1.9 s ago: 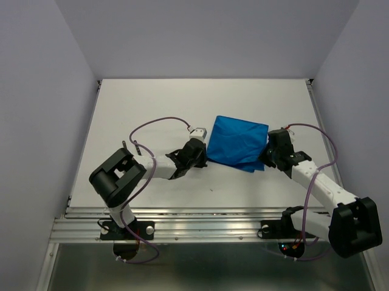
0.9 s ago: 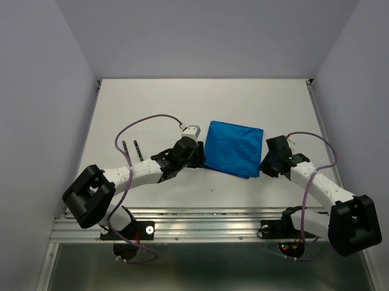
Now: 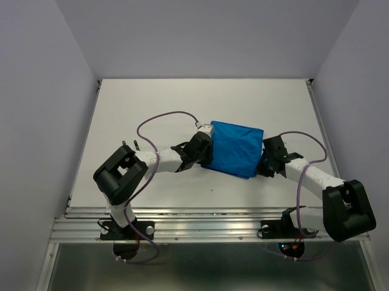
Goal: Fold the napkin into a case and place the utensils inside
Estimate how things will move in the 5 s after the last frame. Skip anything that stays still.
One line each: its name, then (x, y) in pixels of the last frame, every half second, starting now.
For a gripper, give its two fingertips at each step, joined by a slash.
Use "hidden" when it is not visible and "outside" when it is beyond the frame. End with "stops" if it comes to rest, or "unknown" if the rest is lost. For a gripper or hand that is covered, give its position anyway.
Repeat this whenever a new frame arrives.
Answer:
blue cloth napkin: (233, 149) (233, 150) (232, 155) (232, 155) (232, 155) (228, 158) stops
robot's left gripper: (209, 157)/(213, 158) (209, 165)/(212, 166) (207, 166)/(214, 167) (214, 149)/(214, 149) (209, 161)/(209, 161) (208, 167)/(208, 167) (219, 138)/(219, 138) (210, 137)/(210, 137) (211, 137)/(211, 137) (205, 145)/(205, 145) (200, 169)/(200, 169)
robot's right gripper: (256, 171)/(256, 171) (251, 168)/(251, 168) (249, 178)/(252, 180) (258, 158)/(265, 162) (261, 149)/(261, 149) (261, 141)/(261, 141) (261, 138)/(261, 138) (255, 131)/(255, 131) (254, 136)/(254, 136) (251, 159)/(251, 159) (250, 177)/(253, 178)

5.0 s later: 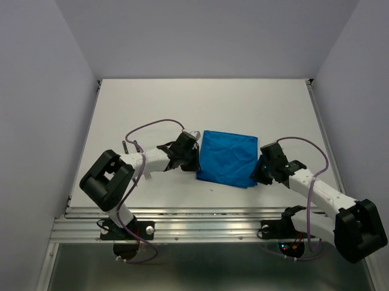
robot's left gripper: (200, 169)/(200, 169) (202, 170)/(202, 170) (201, 176)/(201, 176) (199, 173)/(199, 173) (199, 171)/(199, 171) (199, 163)/(199, 163) (197, 157)/(197, 157) (192, 152)/(192, 152) (189, 151)/(189, 151) stops
robot's right gripper: (250, 177)/(253, 179) (250, 178)/(253, 179) (251, 182)/(255, 184) (252, 183)/(255, 185) (253, 184)/(253, 184) (250, 174)/(250, 174) (237, 153)/(237, 153) (228, 143)/(228, 143) (221, 135)/(221, 135) (215, 134)/(215, 134) (210, 134)/(210, 134)

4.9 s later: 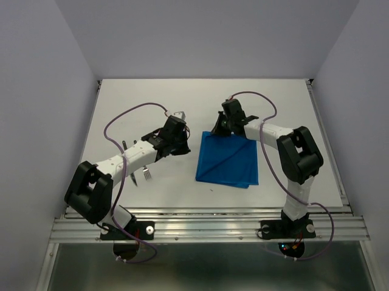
robot's left gripper: (188, 150)/(188, 150) (189, 153)/(189, 153) (199, 156)/(199, 156) (203, 163)/(203, 163) (199, 163)/(199, 163) (208, 158)/(208, 158) (208, 170)/(208, 170) (206, 164)/(206, 164) (201, 176)/(201, 176) (191, 149)/(191, 149) (179, 145)/(179, 145)
robot's right gripper: (211, 133)/(211, 133) (207, 131)/(213, 133) (230, 125)/(230, 125) (247, 143)/(247, 143) (246, 141)/(246, 141) (247, 137)/(247, 137) (251, 138)/(251, 138) (245, 131)/(245, 131) (236, 147)/(236, 147) (223, 145)/(223, 145) (203, 166)/(203, 166)

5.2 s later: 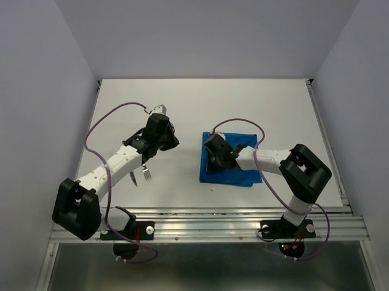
blue cloth napkin: (230, 159) (234, 161) (235, 161) (235, 160) (236, 159) (236, 161) (236, 162) (237, 164) (237, 165) (238, 164) (232, 162)
robot's left gripper: (178, 141)/(178, 141) (185, 148)/(193, 146) (198, 151)/(207, 149) (204, 146)/(210, 145) (209, 145)/(209, 145) (206, 147)/(206, 147) (207, 148)/(207, 148) (207, 149)/(207, 149) (207, 150)/(207, 150) (207, 149)/(207, 149) (204, 148)/(204, 148)
robot's right gripper: (207, 169)/(207, 169) (219, 166)/(219, 166) (224, 164)/(227, 164) (225, 165)/(228, 165) (224, 165)/(228, 165) (217, 178)/(223, 177) (211, 177)/(220, 175) (209, 181)/(217, 179) (210, 180)/(214, 179) (215, 181)/(217, 180) (215, 180)/(215, 180)

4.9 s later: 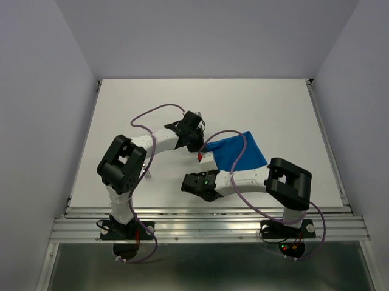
blue cloth napkin: (238, 164) (215, 156) (164, 150) (134, 146) (167, 143) (187, 143) (148, 133) (154, 138) (187, 156) (197, 161) (185, 156)
robot's left gripper: (205, 150)/(205, 150) (188, 133)/(188, 133) (148, 120)/(148, 120) (124, 110)/(124, 110) (184, 114)/(184, 114) (205, 111)/(205, 111) (141, 90)/(141, 90) (159, 97)/(159, 97) (211, 139)/(211, 139) (221, 141)/(221, 141) (202, 134)/(202, 134)
robot's right gripper: (217, 181)/(217, 181) (193, 168)/(193, 168) (149, 158)/(149, 158) (124, 152)/(124, 152) (188, 151)/(188, 151) (196, 144)/(196, 144) (141, 131)/(141, 131) (156, 139)/(156, 139) (211, 170)/(211, 170) (220, 174)/(220, 174) (208, 167)/(208, 167)

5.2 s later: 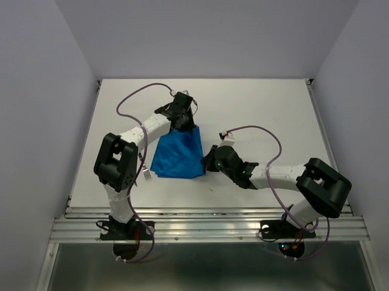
blue cloth napkin: (179, 154) (181, 158) (187, 159) (192, 155) (191, 154) (190, 153) (193, 154) (200, 154) stops
robot's left gripper: (191, 128)/(191, 128) (201, 133)/(201, 133) (212, 137)/(212, 137) (219, 126)/(227, 126) (210, 120)/(218, 120) (161, 138)/(168, 135) (161, 154)/(170, 150) (172, 164)/(178, 162) (169, 155)/(171, 154) (172, 165)/(172, 165) (174, 165)/(174, 165)
robot's right gripper: (201, 162)/(201, 162) (207, 169)/(207, 169) (210, 173)/(210, 173) (212, 177)/(217, 177) (229, 175)/(233, 176) (221, 149)/(228, 151) (215, 147)/(221, 148) (226, 145)/(226, 145) (224, 143)/(233, 143) (195, 161)/(204, 158) (182, 180)/(189, 175)

